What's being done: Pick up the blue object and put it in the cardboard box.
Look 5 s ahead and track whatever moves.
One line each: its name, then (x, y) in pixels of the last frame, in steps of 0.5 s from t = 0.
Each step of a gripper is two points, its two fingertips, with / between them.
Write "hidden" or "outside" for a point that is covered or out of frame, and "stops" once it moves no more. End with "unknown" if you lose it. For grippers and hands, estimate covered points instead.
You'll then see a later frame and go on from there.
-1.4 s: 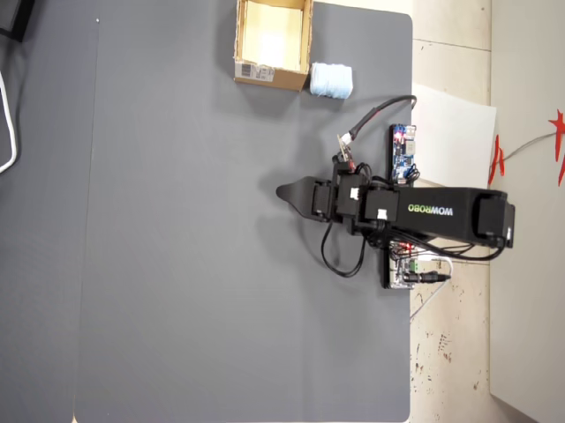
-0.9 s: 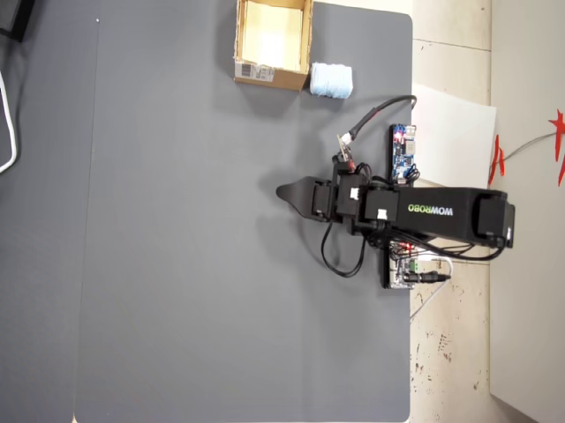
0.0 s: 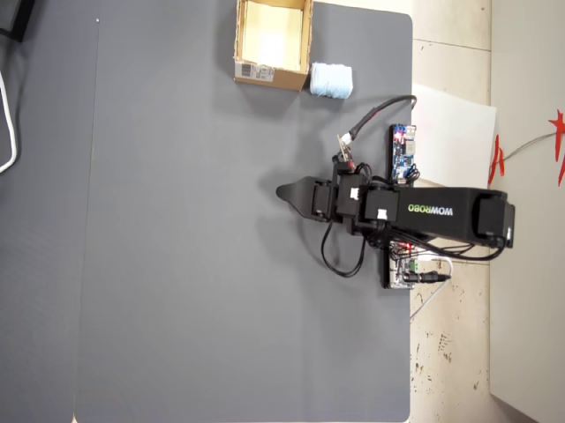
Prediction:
black robot gripper: (276, 191)/(282, 193) (276, 191)/(282, 193) (276, 191)/(282, 193) (276, 191)/(282, 193) (277, 188)/(286, 195) (283, 168)/(294, 187) (298, 127)/(303, 157) (312, 87)/(312, 128) (323, 58)/(320, 106) (326, 53)/(324, 96) (326, 53)/(326, 87)

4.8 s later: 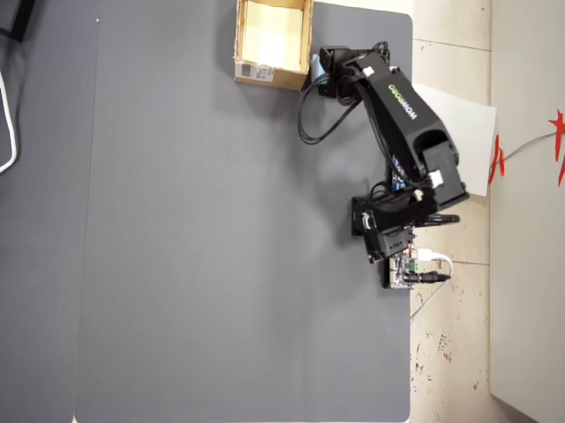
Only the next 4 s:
light blue yarn spool: (332, 72) (337, 65) (335, 34) (298, 22) (283, 32) (263, 49) stops
black robot gripper: (324, 55)/(325, 90) (329, 49)/(328, 82) (326, 15)/(324, 42) (285, 3)/(288, 32) (272, 36)/(275, 62) (259, 108)/(265, 117) (267, 178)/(273, 180) (273, 203)/(279, 204) (275, 208)/(281, 209)

